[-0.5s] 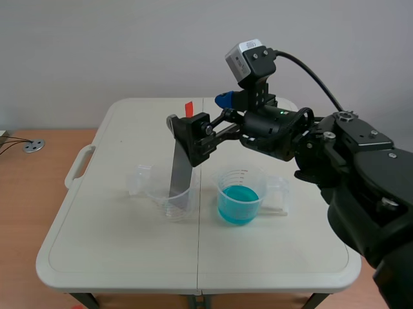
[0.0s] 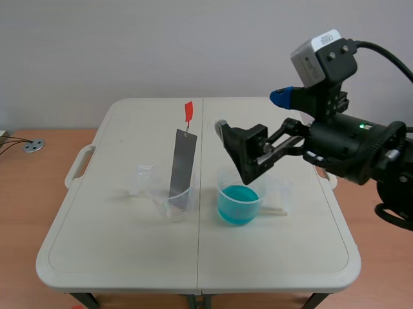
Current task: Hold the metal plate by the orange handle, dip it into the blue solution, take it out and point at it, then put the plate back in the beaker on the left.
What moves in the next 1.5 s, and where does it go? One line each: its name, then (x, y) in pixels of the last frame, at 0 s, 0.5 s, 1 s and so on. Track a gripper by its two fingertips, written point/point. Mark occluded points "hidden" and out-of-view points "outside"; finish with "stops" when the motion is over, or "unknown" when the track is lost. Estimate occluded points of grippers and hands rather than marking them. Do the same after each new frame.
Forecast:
robot's left gripper: outside (2, 198)/(57, 227) (25, 176)/(88, 208) (36, 186)/(97, 217)
robot's right gripper: (223, 121)/(273, 97) (277, 168)/(329, 144) (298, 211)/(357, 182) (314, 237)/(375, 204)

